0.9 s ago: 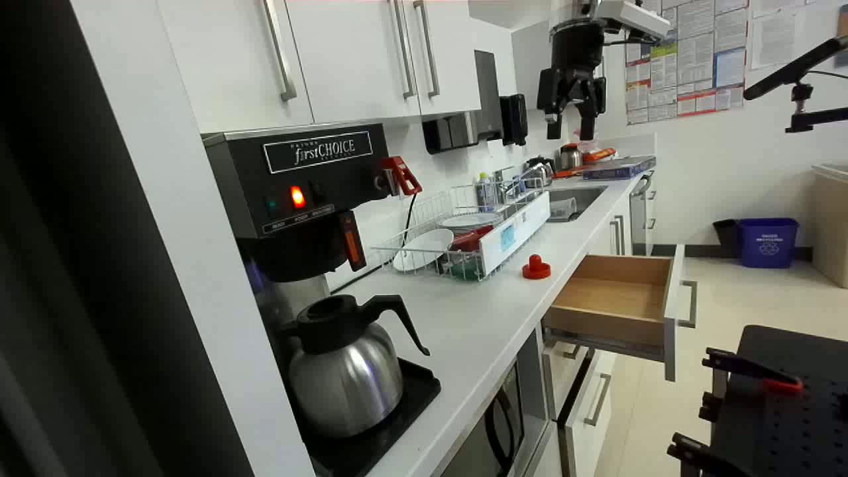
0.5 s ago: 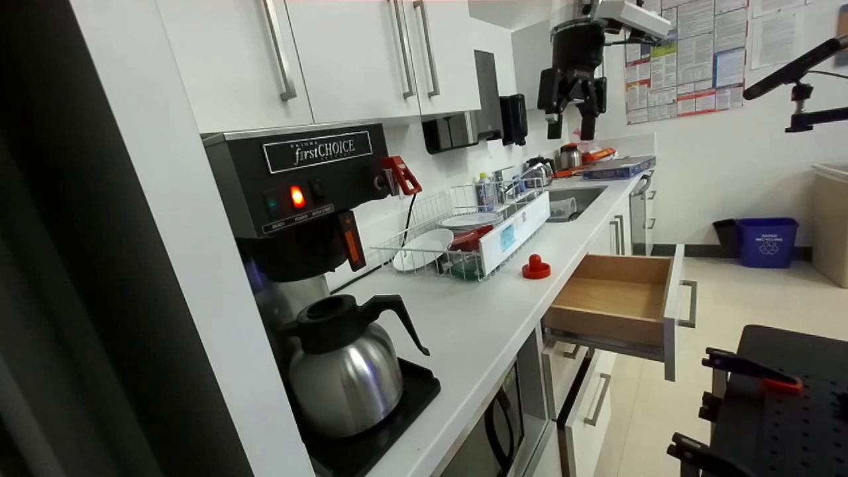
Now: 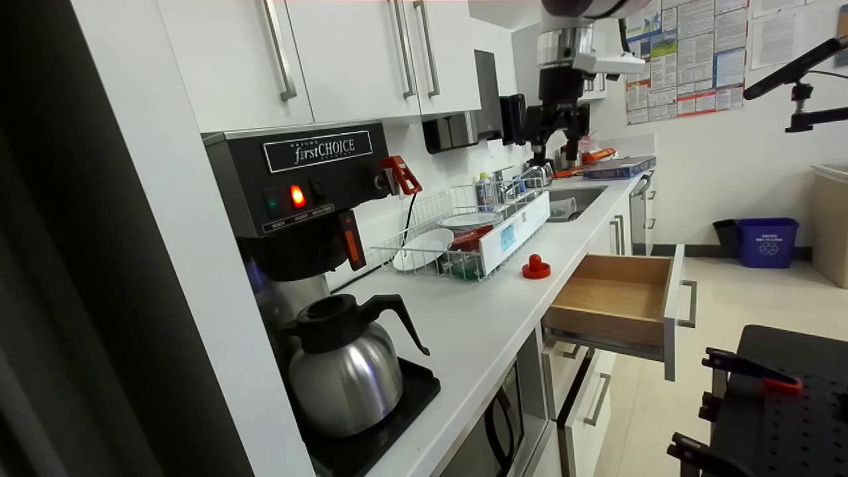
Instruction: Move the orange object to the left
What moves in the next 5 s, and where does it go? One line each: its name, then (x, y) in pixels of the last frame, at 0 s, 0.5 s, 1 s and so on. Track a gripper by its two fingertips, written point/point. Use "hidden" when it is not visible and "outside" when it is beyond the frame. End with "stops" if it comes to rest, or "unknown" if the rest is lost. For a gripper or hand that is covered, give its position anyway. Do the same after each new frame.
red-orange air hockey pusher: (535, 268) (535, 268) (535, 268) (535, 268) (536, 267) (537, 267) (540, 264) (543, 261) (536, 262) (501, 271) (473, 286)
gripper: (568, 161)/(539, 167) (558, 216)/(531, 228) (557, 220)/(530, 232) (553, 231)/(528, 244) (551, 245)/(528, 259) (551, 248)/(529, 261) (544, 256)/(535, 262) (548, 256)/(539, 262) (540, 252)/(534, 259) (500, 258)/(497, 266) (464, 276)/(464, 285)

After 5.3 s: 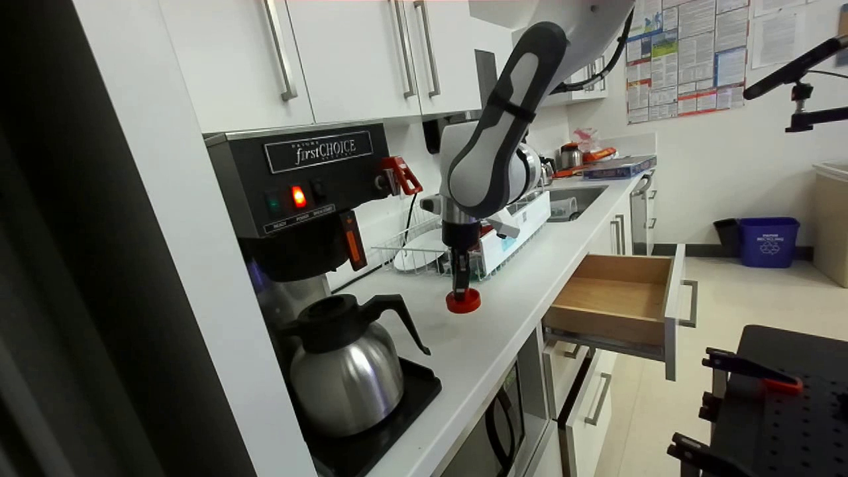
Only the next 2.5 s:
red-orange air hockey pusher: (462, 298) (460, 313) stops
gripper: (457, 289)/(459, 298) (454, 304)/(457, 314) (452, 306)/(455, 316) (453, 290)/(459, 311) (463, 251)/(466, 268) (477, 217)/(479, 230)

